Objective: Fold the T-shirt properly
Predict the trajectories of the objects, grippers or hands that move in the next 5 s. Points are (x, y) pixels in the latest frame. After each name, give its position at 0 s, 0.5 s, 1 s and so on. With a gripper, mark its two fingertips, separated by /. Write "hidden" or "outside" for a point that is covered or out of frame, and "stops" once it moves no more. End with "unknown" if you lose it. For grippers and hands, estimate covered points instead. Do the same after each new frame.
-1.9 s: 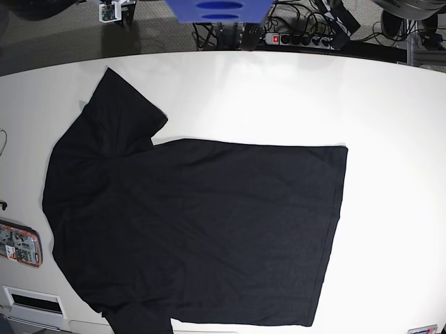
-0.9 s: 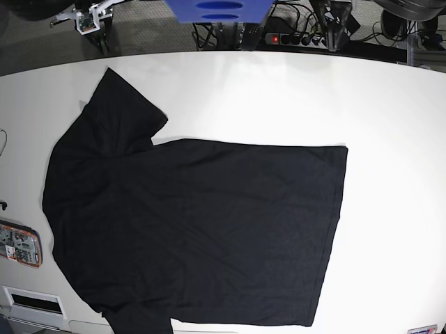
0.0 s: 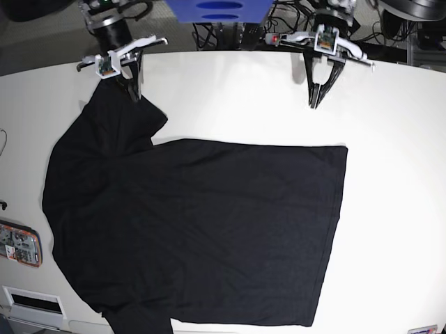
robot's left gripper: (314, 105)/(313, 104) (326, 136)/(325, 135) (334, 153)/(331, 153) (341, 154)/(327, 150) (341, 154)/(327, 150) (342, 158)/(327, 154) (340, 155)/(326, 150) (340, 155)/(326, 150) (356, 157)/(342, 153) stops
robot's right gripper: (133, 96)/(132, 96) (137, 96)/(136, 97) (141, 82)/(130, 91) (138, 84)/(129, 96) (136, 82)/(124, 93) (134, 82)/(122, 93) (137, 96)/(123, 106) (131, 87)/(118, 98) (116, 87)/(104, 99) (116, 105)/(105, 117) (115, 101)/(115, 102)

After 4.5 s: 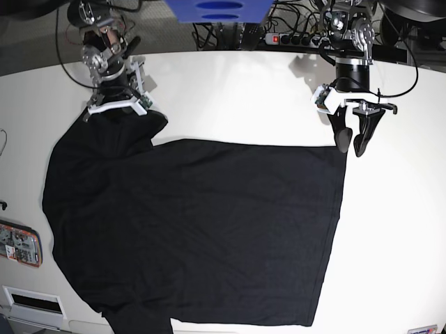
robot's left gripper: (356, 156)/(342, 152) (357, 159)/(343, 156) (360, 171)/(342, 163) (341, 173)/(328, 152) (347, 160)/(345, 136) (344, 162)/(345, 139) (324, 171)/(325, 148) (325, 160)/(325, 149) (328, 152)/(328, 152) (329, 143)/(330, 136) (329, 158)/(328, 140)
robot's right gripper: (116, 105)/(105, 117) (115, 101)/(115, 102) (115, 100)/(114, 101) (115, 100)/(114, 101) (115, 100)/(115, 101) (115, 100)/(115, 101) (115, 87)/(115, 88) stops

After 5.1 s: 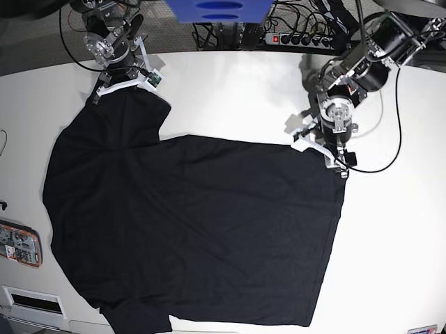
robot's left gripper: (328, 161)/(325, 143) (321, 148)/(321, 148) (312, 139)/(312, 139) (323, 161)/(320, 149) (321, 170)/(319, 158) (319, 166)/(318, 153) (319, 177)/(320, 149) (336, 161)/(337, 153) (334, 155)/(334, 154) (328, 144)/(328, 142) (334, 150)/(334, 149)
robot's right gripper: (115, 87)/(115, 88) (116, 87)/(115, 88) (116, 87)/(115, 88) (116, 87)/(115, 88) (116, 87)/(115, 88) (116, 87)/(115, 88) (116, 87)/(115, 88) (116, 87)/(115, 88) (116, 79)/(116, 80) (108, 88)/(107, 89) (96, 101)/(95, 102)

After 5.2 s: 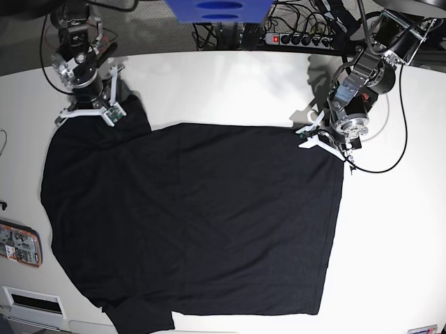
black T-shirt: (185, 214) (185, 222) (188, 234) (186, 242) (186, 244) stops
robot's left gripper: (334, 150)/(334, 149) (341, 167)/(340, 165) (331, 186)/(331, 185) (337, 216)/(336, 215) (337, 221)/(336, 220) (325, 206)/(324, 205) (328, 206)/(327, 205) (337, 214)/(336, 213) (330, 227)/(329, 226) (329, 220)/(329, 218) (329, 220)/(328, 219)
robot's right gripper: (87, 114)/(86, 114) (84, 142)/(83, 143) (73, 199)/(73, 199) (75, 200)/(74, 201) (71, 219)/(70, 219) (69, 217)/(68, 217) (63, 240)/(62, 240) (81, 216)/(80, 216) (82, 216)/(81, 216) (89, 223)/(56, 231) (64, 272)/(25, 273)

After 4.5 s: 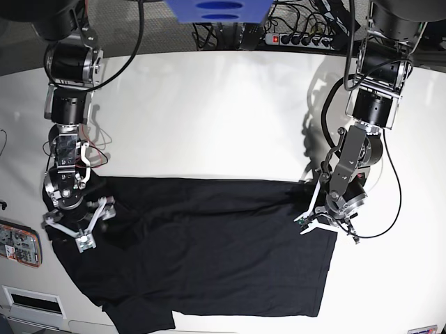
robot's left gripper: (329, 220)/(329, 218) (329, 220)/(328, 219) (333, 230)/(333, 229) (349, 245)/(334, 219) (362, 271)/(342, 247) (331, 240)/(323, 209) (324, 250)/(313, 221) (330, 255)/(319, 227) (344, 270)/(329, 244) (364, 289)/(333, 280) (341, 240)/(310, 230)
robot's right gripper: (89, 223)/(56, 231) (64, 272)/(25, 273) (76, 228)/(38, 233) (91, 230)/(50, 237) (96, 218)/(56, 226) (96, 221)/(55, 228) (100, 221)/(59, 226) (100, 221)/(59, 226) (101, 221)/(59, 226) (109, 222)/(68, 223) (108, 230)/(72, 223)

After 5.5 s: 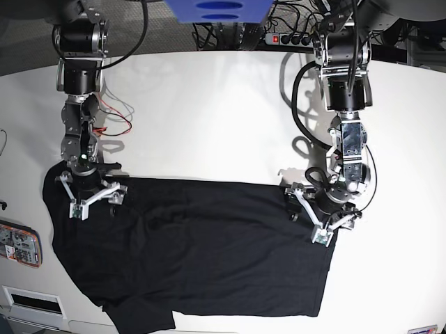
black T-shirt: (187, 247) (187, 247) (187, 246) (187, 246) (187, 246) (185, 241) (185, 236) stops
robot's left gripper: (325, 233)/(295, 224) (322, 216)/(293, 208) (340, 207)/(311, 203) (339, 225)/(311, 221) (326, 212)/(298, 206) (327, 200)/(299, 193) (335, 181)/(305, 174) (334, 185)/(304, 176) (342, 218)/(312, 210) (333, 212)/(304, 205) (331, 203)/(302, 196)
robot's right gripper: (110, 205)/(78, 197) (115, 207)/(84, 199) (114, 200)/(83, 193) (114, 194)/(83, 188) (114, 192)/(83, 186) (114, 176)/(83, 170) (118, 164)/(85, 161) (118, 159)/(85, 156) (120, 159)/(86, 156) (123, 171)/(89, 168) (135, 183)/(101, 183)

